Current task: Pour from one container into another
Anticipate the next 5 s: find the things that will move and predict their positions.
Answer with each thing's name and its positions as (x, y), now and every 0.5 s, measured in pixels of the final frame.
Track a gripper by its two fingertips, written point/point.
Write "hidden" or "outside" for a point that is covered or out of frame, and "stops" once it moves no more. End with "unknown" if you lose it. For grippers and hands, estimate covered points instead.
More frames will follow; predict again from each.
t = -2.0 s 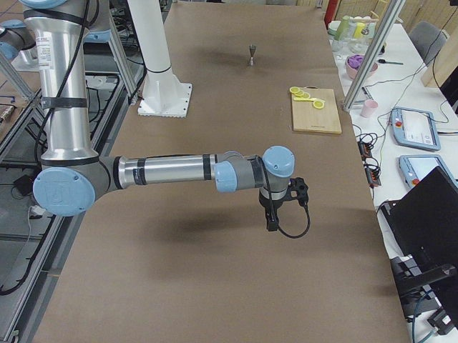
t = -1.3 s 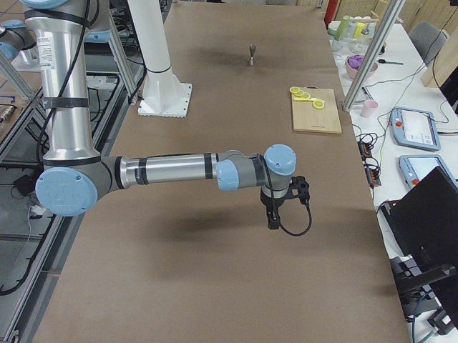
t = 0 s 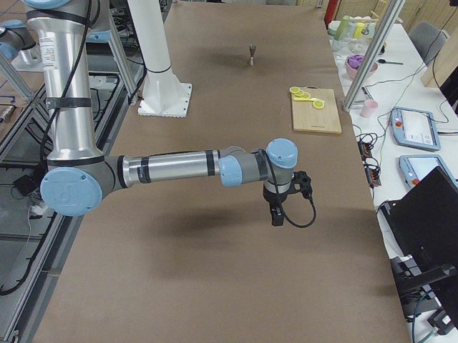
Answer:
robot's left gripper: outside outside outside outside/(265, 5) (257, 11)/(259, 17) (254, 25)/(255, 32) (251, 37)/(251, 44) (250, 44)/(251, 52) (250, 48)/(251, 56) (251, 51)/(251, 59) (251, 52)/(251, 60)
robot's right gripper: (269, 201)/(275, 223) (267, 189)/(275, 209) (261, 187)/(274, 205) (254, 186)/(268, 203) (252, 180)/(269, 195) (250, 166)/(267, 178) (244, 166)/(262, 177) (241, 165)/(258, 175) (238, 163)/(256, 172) (238, 172)/(256, 180) (238, 168)/(256, 175)

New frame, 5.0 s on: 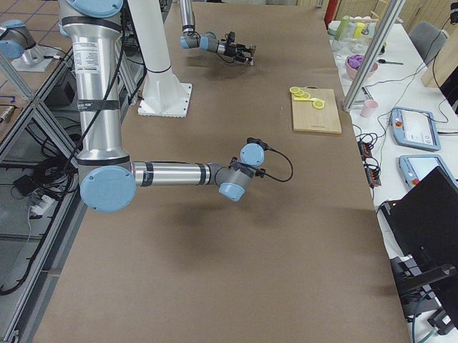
steel jigger: (252, 55) (252, 55) (252, 55) (252, 55) (252, 55) (252, 55) (252, 55) (252, 55) (253, 55) (254, 55) (262, 56)
robot's left gripper: (251, 52)/(251, 60) (252, 51)/(252, 59) (253, 51)/(253, 58) (253, 51)/(253, 59) (254, 54)/(254, 58) (255, 54)/(255, 58) (254, 54)/(255, 58) (255, 55)/(255, 57) (255, 55)/(255, 56) (256, 57)/(256, 58) (265, 57)/(265, 59)
robot's right gripper: (238, 167)/(256, 174) (241, 167)/(259, 174) (242, 166)/(260, 172) (241, 167)/(259, 173) (239, 164)/(257, 170) (240, 164)/(258, 169) (241, 162)/(259, 168) (238, 162)/(256, 168) (237, 162)/(255, 168) (237, 161)/(255, 165) (237, 161)/(252, 165)

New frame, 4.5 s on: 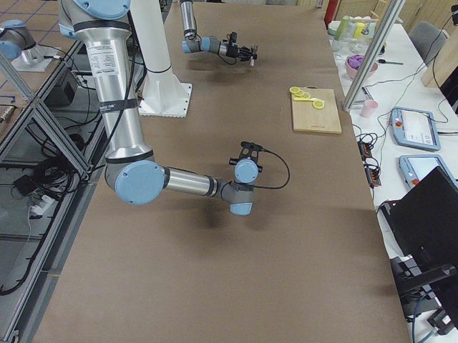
steel jigger: (253, 55) (262, 56) (270, 56) (278, 58) (283, 67) (285, 76) (285, 82) (284, 86) hidden hidden hidden
robot's left gripper: (256, 57)/(256, 58) (265, 57)/(265, 59) (275, 57)/(275, 59) (281, 59)/(281, 62) (286, 69)/(286, 71) (289, 78)/(289, 81) (288, 85)/(287, 89) (287, 87)/(287, 91) stops
robot's right gripper: (237, 161)/(255, 166) (237, 161)/(253, 165) (238, 162)/(251, 166) (240, 163)/(250, 165) (241, 159)/(251, 161) (252, 150)/(263, 153) (261, 144)/(271, 147) (267, 138)/(277, 142) (274, 129)/(285, 133) (281, 119)/(292, 121) (276, 109)/(287, 110)

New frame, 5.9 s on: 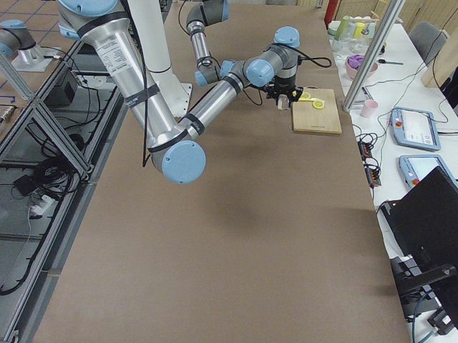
small clear glass cup: (283, 103) (288, 95) (291, 86) stops
robot's right gripper: (278, 104)/(289, 106) (284, 98)/(295, 99) (286, 88)/(297, 90) (289, 84)/(300, 85) (287, 82)/(298, 83) (285, 84)/(295, 85) stops

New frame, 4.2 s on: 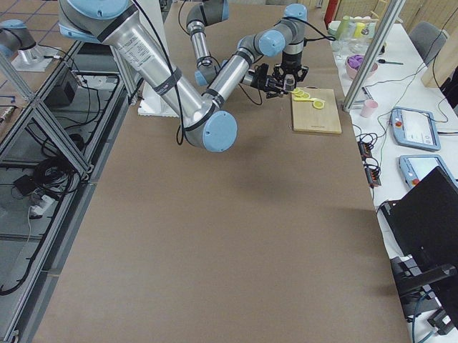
small clear glass cup: (289, 84) (289, 84) (288, 84) (287, 84) (285, 85) (284, 85) (284, 86) (283, 86) (282, 88) stops
robot's right gripper: (284, 87)/(294, 88) (283, 87)/(293, 88) (283, 87)/(294, 88) (281, 88)/(292, 89) (280, 88)/(290, 89) (279, 88)/(289, 88) (278, 88)/(288, 89) (277, 88)/(288, 89) (278, 89)/(288, 90) (276, 92)/(287, 92) (275, 95)/(286, 95)

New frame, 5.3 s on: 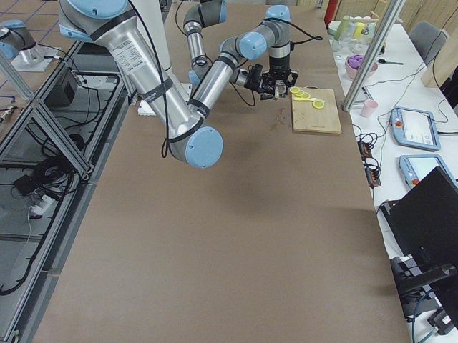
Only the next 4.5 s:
steel jigger: hidden hidden hidden hidden (286, 54) (282, 49) (274, 39) (266, 30) (256, 30) (249, 30)
small clear glass cup: (280, 89) (281, 99) (282, 108) (280, 116) (278, 124) hidden hidden hidden hidden hidden
robot's left gripper: (283, 92)/(282, 95) (282, 89)/(281, 92) (284, 82)/(283, 86) (289, 73)/(288, 76) (289, 63)/(288, 65) (286, 52)/(285, 54) (277, 41)/(275, 43) (268, 32)/(268, 34) (257, 32)/(256, 33) (249, 33)/(249, 34)
robot's right gripper: (275, 94)/(286, 94) (277, 102)/(288, 103) (278, 110)/(289, 112) (280, 114)/(291, 117) (276, 122)/(287, 126) (271, 134)/(281, 138) (271, 150)/(281, 154) (271, 165)/(281, 170) (268, 175)/(278, 179) (264, 172)/(274, 177)

